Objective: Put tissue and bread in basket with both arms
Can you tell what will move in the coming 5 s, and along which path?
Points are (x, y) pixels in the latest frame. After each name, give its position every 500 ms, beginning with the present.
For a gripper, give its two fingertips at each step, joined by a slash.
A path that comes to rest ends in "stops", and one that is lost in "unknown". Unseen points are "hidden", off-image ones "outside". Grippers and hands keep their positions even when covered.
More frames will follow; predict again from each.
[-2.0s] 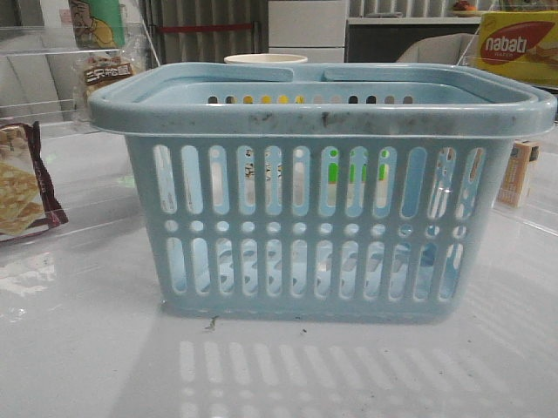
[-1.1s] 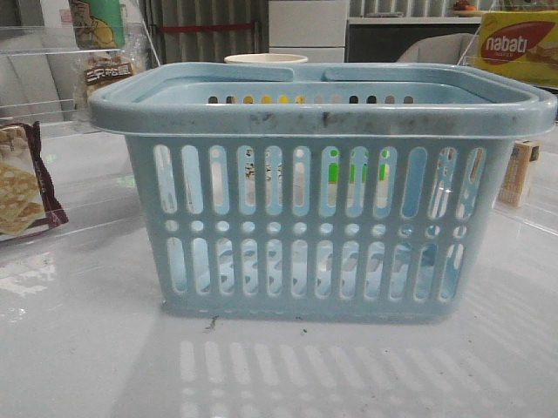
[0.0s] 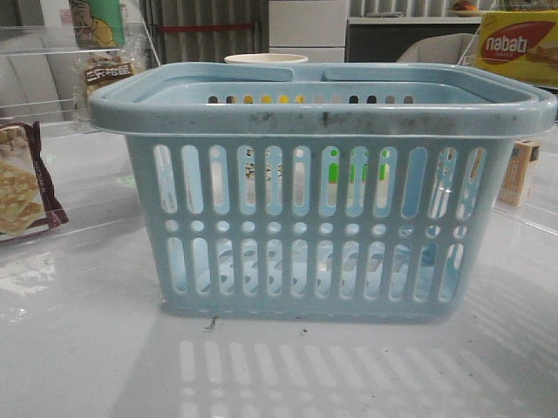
black tissue pack: hidden hidden hidden hidden hidden hidden hidden (347, 56) (360, 103) (381, 183) (402, 263)

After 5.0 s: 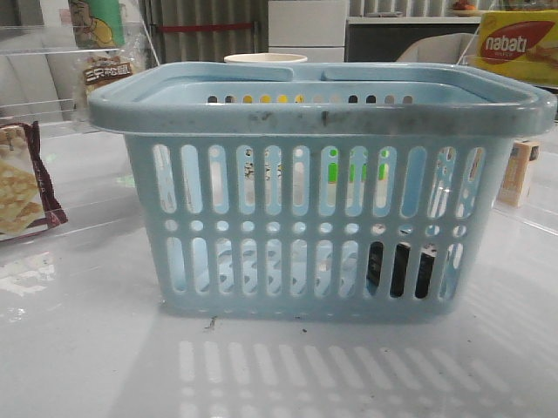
bread in clear wrapper: (109, 85) (109, 85) (109, 85) (109, 85) hidden hidden (212, 37) (284, 181) (259, 225) stops
left gripper: outside (52, 29)/(59, 12) (100, 57)/(106, 31) (126, 76)/(133, 56) outside outside outside (265, 94)/(304, 100) outside outside outside

